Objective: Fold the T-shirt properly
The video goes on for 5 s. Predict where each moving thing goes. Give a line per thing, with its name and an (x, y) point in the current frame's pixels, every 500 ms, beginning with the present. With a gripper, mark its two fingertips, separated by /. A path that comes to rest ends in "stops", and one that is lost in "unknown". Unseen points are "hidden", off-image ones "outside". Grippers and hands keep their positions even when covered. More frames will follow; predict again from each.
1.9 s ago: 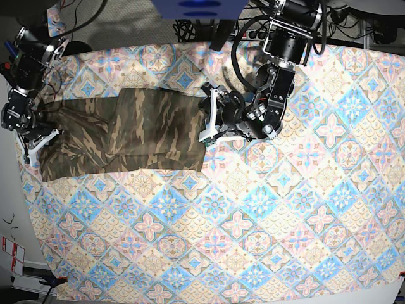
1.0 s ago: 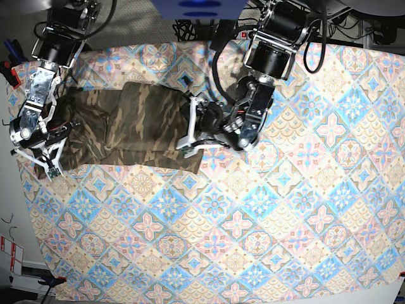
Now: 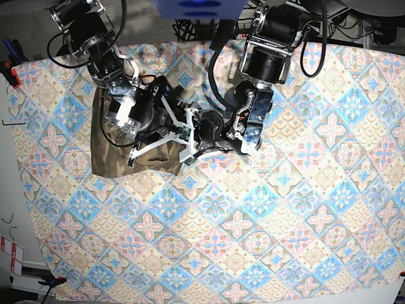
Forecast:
camouflage T-shirt: (139, 132) (143, 129) (143, 128) (143, 128) (143, 127) (142, 128) (141, 129) (140, 129) (140, 129) (137, 135) (132, 143)
robot's left gripper: (179, 129)/(168, 118) (198, 157)/(185, 145) (234, 153)/(220, 142) (214, 138)/(202, 125) (192, 133)/(184, 116) (179, 122)/(173, 104) (163, 98)/(161, 82) (151, 81)/(151, 81) (175, 90)/(175, 89) (172, 108)/(172, 108) (174, 132)/(174, 132)
robot's right gripper: (150, 130)/(150, 132) (162, 112)/(161, 114) (166, 134)/(161, 147) (100, 165)/(98, 167) (114, 133)/(112, 134) (111, 145)/(110, 147) (66, 147)/(64, 148) (64, 135)/(62, 136) (65, 131)/(63, 132) (57, 117)/(55, 119) (59, 104)/(57, 105)

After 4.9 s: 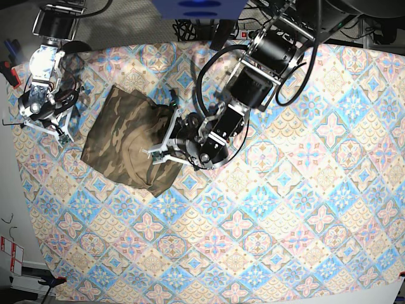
camouflage T-shirt: (133, 141) (128, 151) (128, 153) (130, 153) (131, 153) (128, 149) (134, 154) stops
robot's left gripper: (174, 130)/(174, 129) (180, 159)/(180, 159) (173, 182)/(173, 182) (145, 161)/(145, 161) (183, 153)/(183, 153) (190, 150)/(190, 149) (198, 143)/(198, 143) (229, 125)/(229, 124) (246, 88)/(246, 88) (254, 64)/(254, 64) (254, 39)/(254, 39)
robot's right gripper: (58, 106)/(56, 107) (59, 100)/(57, 101) (57, 113)/(55, 114) (55, 149)/(53, 150) (89, 154)/(87, 155) (72, 123)/(70, 124) (81, 112)/(79, 114) (38, 113)/(36, 113) (38, 75)/(36, 76) (52, 45)/(50, 46) (53, 21)/(51, 22)

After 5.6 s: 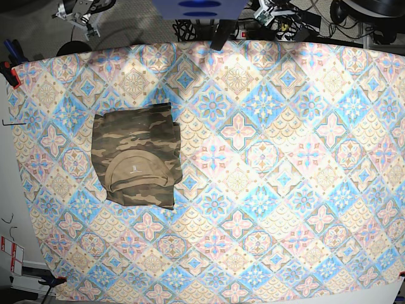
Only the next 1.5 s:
robot's left gripper: (255, 4)/(255, 4) outside outside (277, 21)/(277, 21)
robot's right gripper: outside/(86, 0) outside outside (164, 15)/(162, 15)

